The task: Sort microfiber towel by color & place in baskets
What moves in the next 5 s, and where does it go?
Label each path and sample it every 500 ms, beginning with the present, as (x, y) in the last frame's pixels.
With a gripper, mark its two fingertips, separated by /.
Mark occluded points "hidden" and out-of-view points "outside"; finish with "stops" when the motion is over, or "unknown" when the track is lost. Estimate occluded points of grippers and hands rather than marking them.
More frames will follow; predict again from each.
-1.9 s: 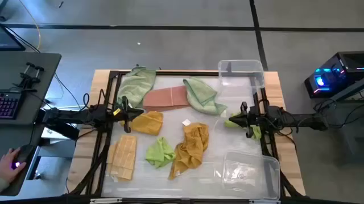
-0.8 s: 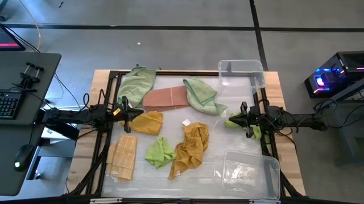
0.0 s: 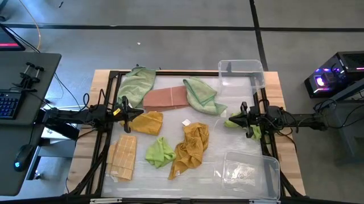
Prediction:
lime green towel: (245, 124) (245, 124) (245, 124) (245, 124) (245, 124) (245, 124) (245, 123) (244, 123) (234, 121) (225, 120) (228, 133)
robot's right gripper: (229, 119)/(229, 119) (229, 119)/(229, 119) (229, 117)/(229, 117) (240, 96)/(240, 96) (246, 103)/(246, 103) (244, 120)/(250, 117) (239, 121)/(245, 117) (237, 123)/(240, 121) (228, 119)/(228, 118) (223, 117)/(223, 117) (236, 147)/(236, 146)

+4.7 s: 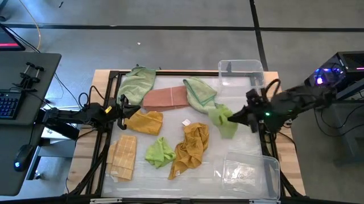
lime green towel: (223, 121) (232, 142) (241, 163) (245, 172) stops
mustard yellow towel: (191, 149) (191, 149) (191, 149) (191, 149) (191, 149) (191, 149) (191, 149) (187, 155) (190, 146) (225, 90) (234, 78)
robot's left gripper: (141, 107)/(141, 107) (141, 107)/(141, 107) (141, 107)/(141, 107) (141, 107)/(141, 107) (141, 107)/(141, 107) (141, 107)/(141, 107) (141, 107)/(141, 107) (141, 108)/(141, 108) (142, 108)/(142, 108) (141, 103)/(141, 103) (134, 92)/(134, 92)
robot's right gripper: (228, 120)/(228, 120) (242, 169)/(243, 168) (258, 173)/(261, 171) (250, 172)/(256, 168) (226, 149)/(231, 146) (200, 124)/(204, 120) (194, 143)/(200, 138) (193, 149)/(196, 147) (199, 136)/(200, 136) (231, 86)/(232, 86) (254, 58)/(254, 57)

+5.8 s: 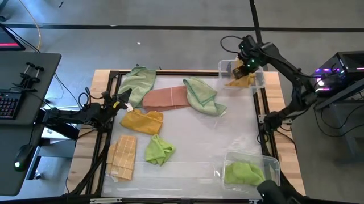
pale green towel: (202, 97) (202, 97) (202, 97) (203, 98) (203, 101) (204, 104) (204, 108) (222, 131) (239, 154) (251, 167) (260, 172)
robot's left gripper: (132, 89)/(132, 89) (132, 89)/(132, 89) (132, 89)/(132, 89) (133, 90)/(133, 90) (133, 91)/(133, 91) (135, 93)/(135, 93) (142, 120)/(142, 120) stops
robot's right gripper: (243, 74)/(246, 73) (231, 66)/(236, 65) (203, 80)/(206, 76) (194, 105)/(198, 99) (203, 111)/(207, 105) (204, 114)/(205, 112) (202, 121)/(202, 121) (205, 134)/(205, 134) (250, 150)/(250, 150) (293, 177)/(293, 177) (308, 183)/(308, 183)

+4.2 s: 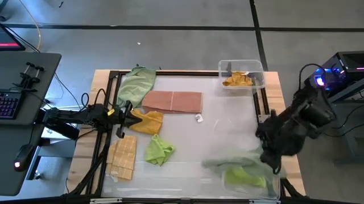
pale green towel: (246, 164) (255, 169) (263, 174) (257, 175) (250, 175) stops
robot's right gripper: (264, 162)/(264, 162) (305, 180)/(305, 180) (300, 181)/(300, 181) (247, 176)/(247, 175) (232, 178)/(234, 173) (246, 172)/(249, 170) (241, 174)/(243, 172) (198, 128)/(200, 126) (177, 110)/(182, 104) (178, 107)/(183, 100) (180, 110)/(181, 108)

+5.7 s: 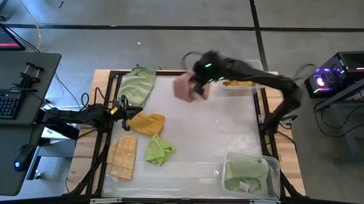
salmon pink towel: (191, 87) (211, 82) (231, 76) (239, 75) (240, 77) (240, 78) (239, 78) (238, 78) hidden hidden (238, 78)
robot's left gripper: (143, 109)/(143, 109) (139, 100)/(139, 100) (137, 97)/(137, 97) (137, 97)/(137, 97) (137, 97)/(137, 97) (136, 94)/(136, 94) (136, 94)/(136, 94) (136, 94)/(136, 94) (137, 97)/(137, 97) (141, 103)/(141, 103) (141, 95)/(141, 95)
robot's right gripper: (192, 78)/(192, 78) (247, 49)/(248, 49) (241, 60)/(242, 59) (239, 74)/(240, 73) (246, 70)/(249, 68) (248, 81)/(248, 80) (245, 80)/(245, 79) (231, 72)/(235, 71) (206, 83)/(208, 81) (188, 116)/(190, 112) (190, 122)/(192, 119)

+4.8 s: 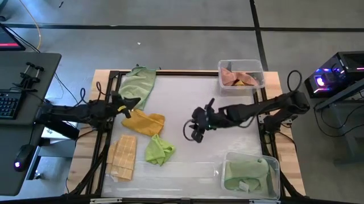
pale green towel: (136, 87) (136, 87) (136, 87) (137, 90) (139, 92) (156, 97) (172, 105) (163, 113) (173, 114) (176, 115) (171, 119)
robot's left gripper: (141, 99)/(141, 99) (143, 92)/(144, 92) (136, 92)/(142, 94) (136, 85)/(143, 88) (144, 93)/(145, 94) (151, 90)/(151, 90) (163, 93)/(163, 93) (170, 89)/(170, 89) (173, 95)/(173, 95) (178, 100)/(178, 100) (179, 101)/(178, 101)
robot's right gripper: (190, 125)/(192, 122) (189, 118)/(192, 116) (191, 112)/(194, 110) (199, 114)/(201, 111) (196, 111)/(199, 108) (179, 94)/(183, 91) (171, 84)/(174, 77) (169, 104)/(171, 95) (190, 110)/(193, 102) (182, 104)/(186, 94) (176, 107)/(177, 104)

